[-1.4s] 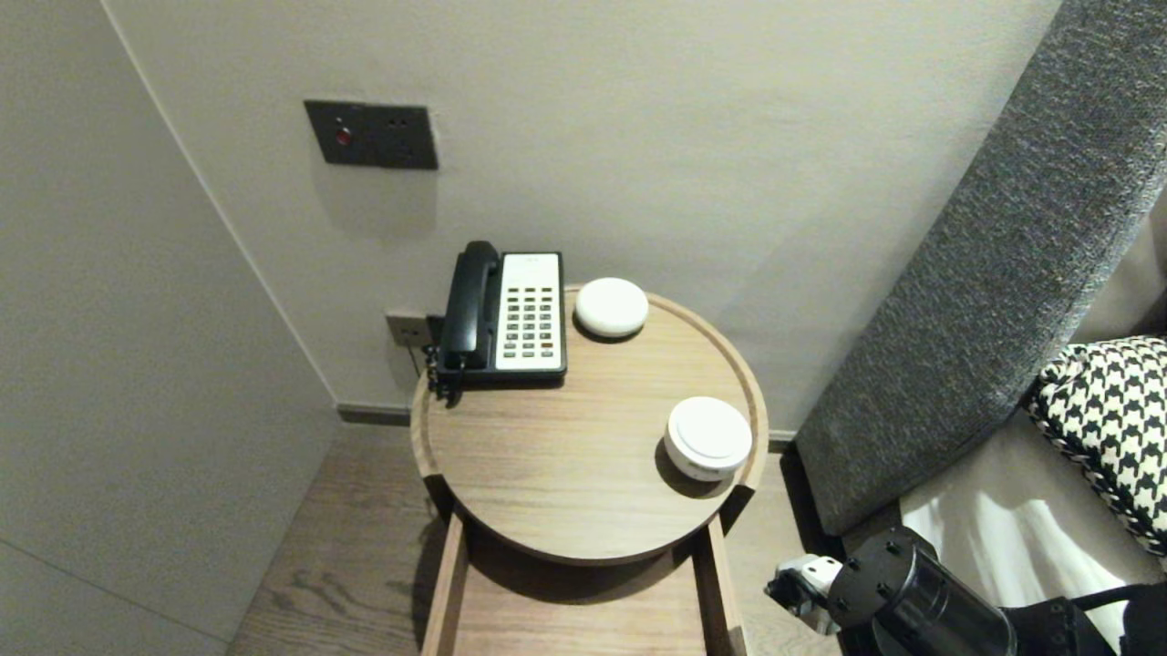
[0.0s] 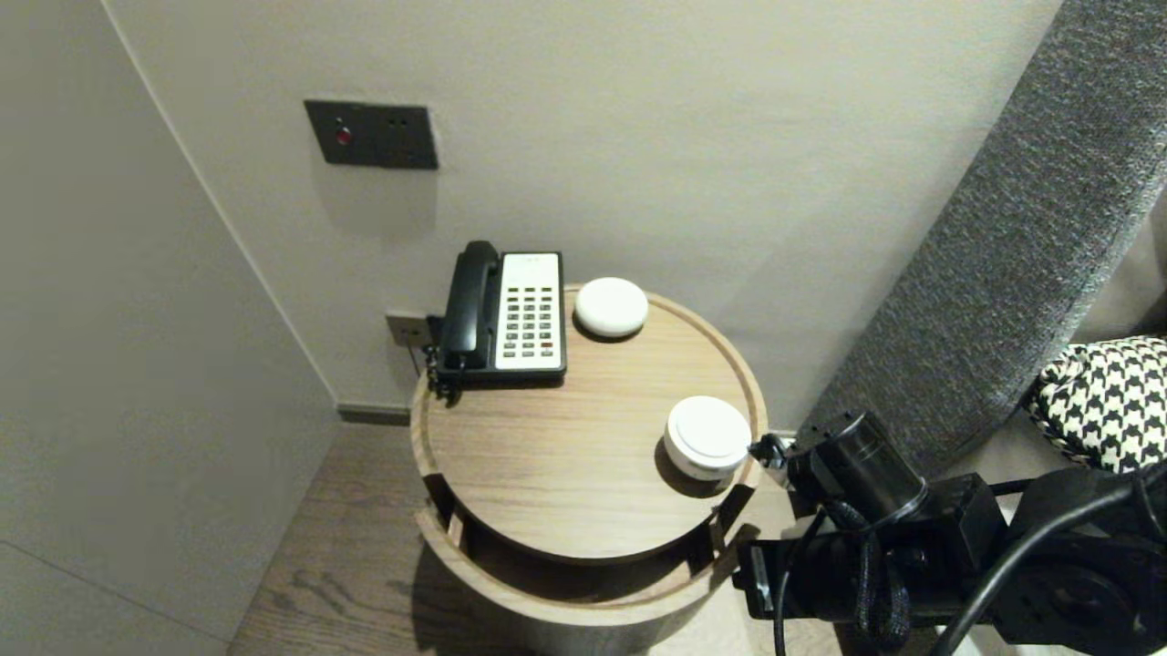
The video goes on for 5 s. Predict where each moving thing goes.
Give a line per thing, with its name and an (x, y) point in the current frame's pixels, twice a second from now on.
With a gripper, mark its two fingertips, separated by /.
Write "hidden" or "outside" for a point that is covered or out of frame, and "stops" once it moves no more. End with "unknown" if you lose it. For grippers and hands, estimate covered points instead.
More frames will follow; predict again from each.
round wooden nightstand drawer: (585, 574) (585, 548) (585, 540) stops
robot's right gripper: (734, 570)/(737, 570) (731, 536)/(734, 536) (727, 529)/(730, 529) (728, 532)/(731, 532) (775, 565)/(778, 566) (833, 517)/(836, 518) (918, 435)/(921, 436) (1085, 448)/(1089, 450) (1149, 612)/(1154, 612) outside outside

